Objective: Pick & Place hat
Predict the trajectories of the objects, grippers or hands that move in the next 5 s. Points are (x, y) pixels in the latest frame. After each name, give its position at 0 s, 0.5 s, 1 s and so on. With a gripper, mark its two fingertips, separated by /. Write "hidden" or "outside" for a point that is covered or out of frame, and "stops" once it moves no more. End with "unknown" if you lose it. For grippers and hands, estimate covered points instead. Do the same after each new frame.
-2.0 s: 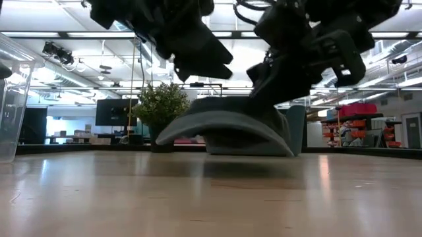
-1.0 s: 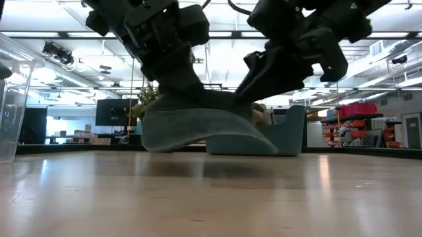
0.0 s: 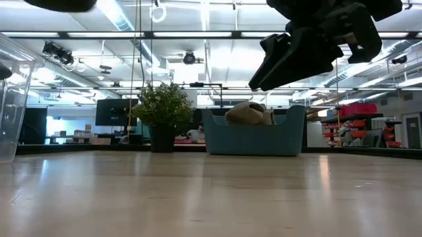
dark gray baseball cap: (61, 3) (24, 30) (18, 42) (17, 45) (16, 47) (15, 49) (6, 64) (5, 98) (4, 101) (3, 101) hidden
robot's left gripper: outside outside outside outside outside (68, 41)/(68, 41) (11, 32)/(11, 32) outside outside outside outside
robot's right gripper: (262, 86)/(252, 85) (261, 86)/(251, 85) (257, 81)/(247, 81) (239, 54)/(231, 53) (237, 49)/(228, 48) (237, 50)/(229, 49) (239, 53)/(230, 51) (241, 58)/(232, 56) (241, 57)/(232, 56) (241, 57)/(232, 55) (243, 54)/(233, 53)

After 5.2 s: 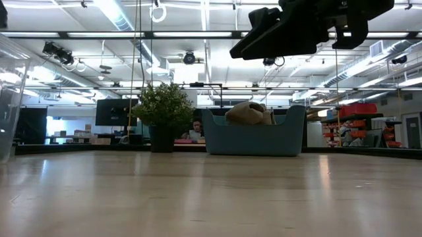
gray baseball cap: hidden hidden hidden hidden hidden (407, 137) (332, 105) (258, 77) (255, 97) (210, 121) (146, 11)
robot's left gripper: outside outside (144, 9)/(144, 4) (182, 60)/(188, 57) (221, 63)/(224, 58) (236, 43)/(237, 33) outside (261, 43)/(257, 27) (241, 67)/(240, 57) (202, 88)/(201, 87) outside
robot's right gripper: (243, 54)/(233, 53) (242, 52)/(232, 51) (305, 28)/(287, 39) outside outside outside (345, 75)/(344, 75) (272, 60)/(271, 60) (263, 66)/(263, 67) (267, 65)/(260, 69) (271, 69)/(261, 75)

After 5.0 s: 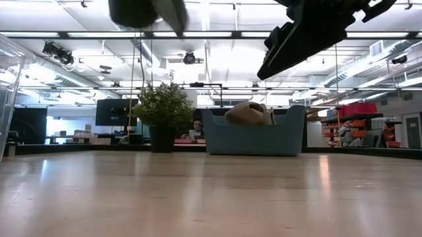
gray baseball cap: (146, 11) (38, 5) (13, 13) (5, 46) (9, 74) (9, 75) (8, 77) (4, 86) stops
clear plastic bin: (8, 97) (8, 97) (8, 97) (8, 97) (18, 91) (18, 91) (17, 92) (12, 95) stops
robot's left gripper: outside outside outside outside outside outside outside outside outside outside (127, 14)/(127, 14)
robot's right gripper: (271, 69)/(261, 75) (274, 73)/(264, 78) (272, 71)/(262, 76) (272, 70)/(262, 76) (272, 70)/(261, 75) (272, 70)/(261, 75) (272, 70)/(261, 76) (272, 70)/(261, 75) outside/(255, 5) outside (322, 3)/(316, 13)

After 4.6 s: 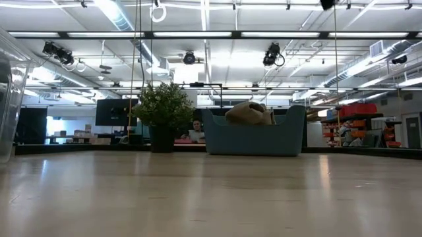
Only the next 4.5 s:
robot's left gripper: outside (123, 19)/(123, 19) (105, 27)/(105, 27) (105, 32)/(105, 32) (106, 39)/(106, 39) (106, 53)/(106, 53) (105, 65)/(105, 65) stops
robot's right gripper: outside (328, 6)/(320, 15) (341, 18)/(333, 27) (353, 21)/(342, 30) (349, 44)/(338, 52) (357, 41)/(343, 49) (361, 38)/(346, 47) stops

